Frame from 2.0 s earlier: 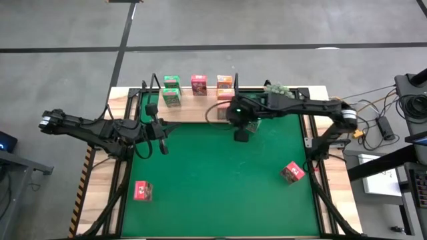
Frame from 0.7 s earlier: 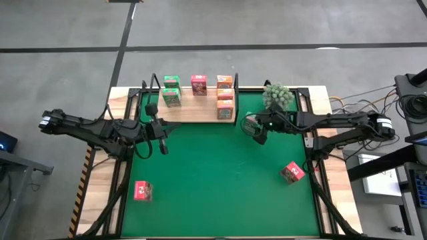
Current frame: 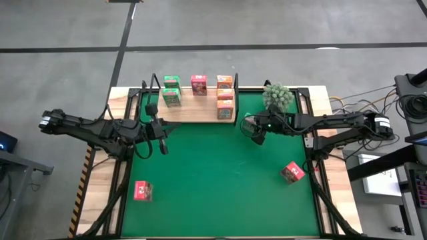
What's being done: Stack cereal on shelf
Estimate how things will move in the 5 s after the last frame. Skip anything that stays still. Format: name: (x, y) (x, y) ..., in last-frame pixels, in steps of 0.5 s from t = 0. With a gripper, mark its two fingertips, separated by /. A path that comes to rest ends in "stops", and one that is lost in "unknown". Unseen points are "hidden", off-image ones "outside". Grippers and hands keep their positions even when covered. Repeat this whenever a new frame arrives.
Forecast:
green cereal box: (252, 123) (250, 123) (243, 129) (216, 125) (197, 115) (186, 111) (183, 111) stops
robot's right gripper: (251, 124)/(254, 119) (250, 122)/(253, 117) (246, 129)/(248, 124) (219, 126)/(220, 119) (200, 114)/(200, 108) (186, 112)/(187, 106) (185, 111)/(185, 106) (186, 112)/(187, 103) (188, 111)/(188, 100) (201, 116)/(200, 110) (209, 123)/(209, 120)

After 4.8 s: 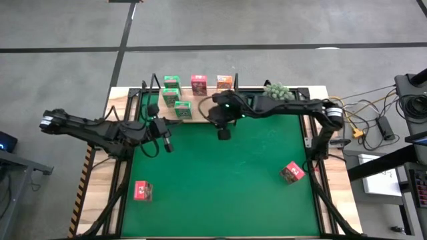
green cereal box: (183, 110) (183, 110) (183, 110) hidden hidden (183, 110) (182, 110) (180, 110) (177, 110) (174, 110) (171, 111)
robot's left gripper: (183, 120)/(183, 120) (185, 111)/(185, 111) (185, 106)/(185, 106) (184, 107)/(184, 107) (186, 103)/(186, 103) (186, 103)/(186, 103) (186, 104)/(186, 104) (183, 106)/(183, 106) (179, 107)/(179, 107) (176, 108)/(176, 108) (172, 107)/(172, 107)
robot's right gripper: (206, 123)/(205, 119) (216, 122)/(216, 120) (229, 121)/(229, 119) (237, 120)/(237, 118) (241, 117)/(242, 115) stops

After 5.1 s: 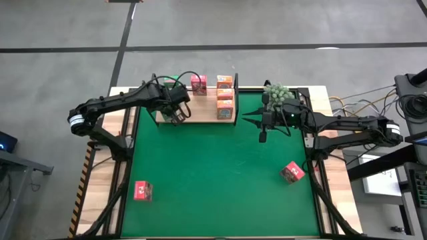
robot's left gripper: (172, 107)/(172, 107) (172, 105)/(172, 105) (173, 114)/(173, 114) (170, 123)/(170, 123) (168, 114)/(168, 114) (170, 112)/(170, 112) (168, 113)/(168, 113) (178, 114)/(178, 114) (180, 132)/(180, 132) (158, 175)/(158, 175) (143, 189)/(144, 189)

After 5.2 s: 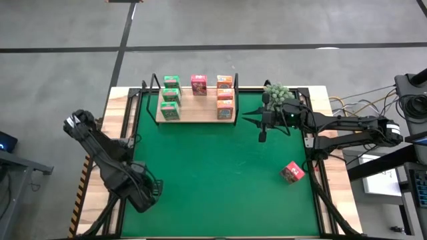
red cereal box: hidden hidden hidden hidden hidden hidden hidden (197, 112) (198, 100) stops
robot's left gripper: (141, 189)/(146, 190) (134, 185)/(147, 187) (132, 185)/(144, 186) (134, 187)/(145, 188) (136, 187)/(144, 188) (152, 179)/(159, 182) (177, 149)/(181, 155) (191, 109)/(192, 116) (194, 89)/(194, 97) (196, 91)/(196, 98) (199, 91)/(198, 98)

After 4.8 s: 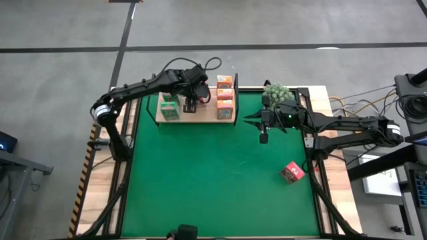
robot's left gripper: (198, 91)/(198, 98) (199, 91)/(198, 98) (199, 91)/(198, 98) (200, 88)/(199, 98) (199, 85)/(199, 96) (197, 97)/(199, 109) (195, 110)/(197, 122) (193, 112)/(195, 124) stops
robot's right gripper: (243, 120)/(243, 118) (243, 120)/(243, 118) (243, 120)/(243, 118) (243, 121)/(243, 119) (243, 121)/(243, 119) (243, 121)/(243, 118) (242, 126)/(242, 124) (244, 144)/(244, 142) (276, 150)/(277, 149) (287, 166)/(292, 163) (291, 177)/(302, 169)

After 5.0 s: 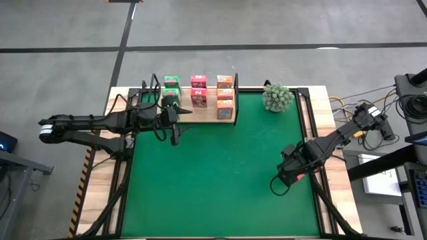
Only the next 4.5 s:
red cereal box: (292, 173) (292, 173) (292, 173) (292, 173) hidden hidden (263, 167) (238, 154) (215, 137) (202, 122)
robot's left gripper: (193, 112)/(195, 124) (193, 112)/(195, 124) (193, 113)/(194, 125) (192, 113)/(194, 125) (192, 113)/(194, 125) (192, 113)/(194, 125) (190, 111)/(192, 123) (185, 109)/(187, 121) (180, 107)/(183, 120) (172, 103)/(176, 116)
robot's right gripper: (291, 177)/(302, 169) (292, 177)/(300, 170) (291, 176)/(298, 171) (290, 176)/(296, 170) (288, 175)/(294, 170) (288, 174)/(292, 170) (267, 171)/(271, 166) (245, 158)/(247, 152) (224, 141)/(226, 134) (210, 125)/(211, 118)

